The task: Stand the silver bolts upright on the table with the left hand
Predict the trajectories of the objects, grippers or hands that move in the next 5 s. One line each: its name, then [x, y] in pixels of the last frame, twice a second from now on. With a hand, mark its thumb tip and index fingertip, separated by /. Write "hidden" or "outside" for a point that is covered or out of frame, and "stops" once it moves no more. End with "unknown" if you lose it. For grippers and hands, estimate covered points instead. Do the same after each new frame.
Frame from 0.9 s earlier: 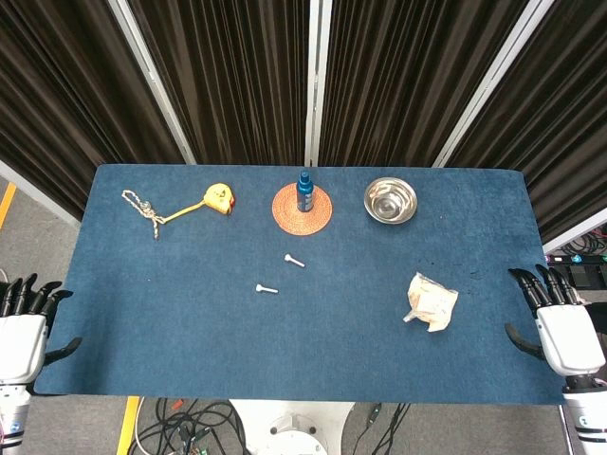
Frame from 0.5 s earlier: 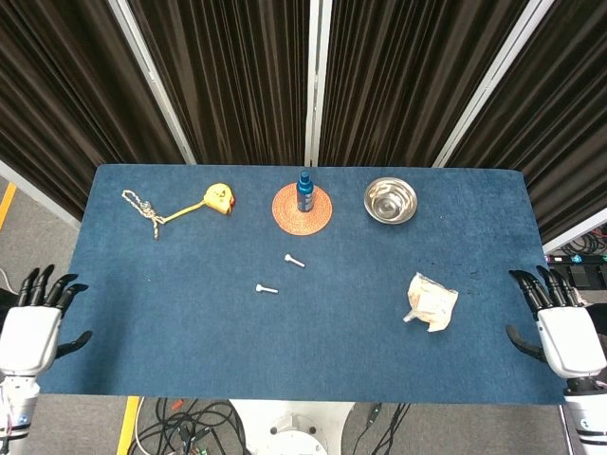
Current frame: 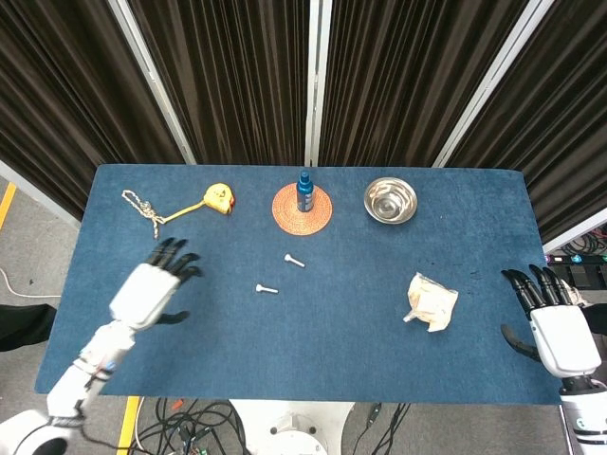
silver bolt: [267, 289] [267, 289] [267, 289] [267, 289] [269, 289] [270, 286] [265, 280] [261, 278] [261, 278] hidden hidden
left robot hand: [189, 313]/[202, 273] [259, 312]/[273, 282] [268, 301]/[280, 273] [273, 296]/[283, 271] [276, 294]/[284, 275] [276, 289]/[279, 279] [268, 284]/[270, 274] [262, 282]/[264, 273] [266, 282]/[276, 253] [285, 273]/[295, 249] [295, 269]/[306, 245]
right robot hand: [502, 324]/[502, 271] [511, 326]/[512, 271] [517, 326]/[519, 271] [519, 327]/[522, 271] [519, 326]/[521, 271] [516, 327]/[519, 272] [514, 326]/[516, 271] [513, 326]/[513, 270] [515, 326]/[516, 271] [522, 328]/[525, 272] [530, 327]/[534, 271]

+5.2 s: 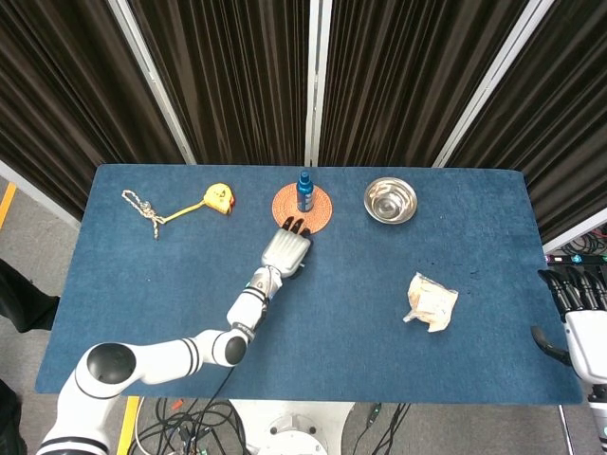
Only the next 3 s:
left robot hand: [300, 267]/[311, 244] [301, 267]/[309, 250] [303, 266]/[307, 257] [302, 263]/[303, 254] [296, 260]/[298, 251] [283, 257]/[290, 239] [244, 247]/[250, 208]

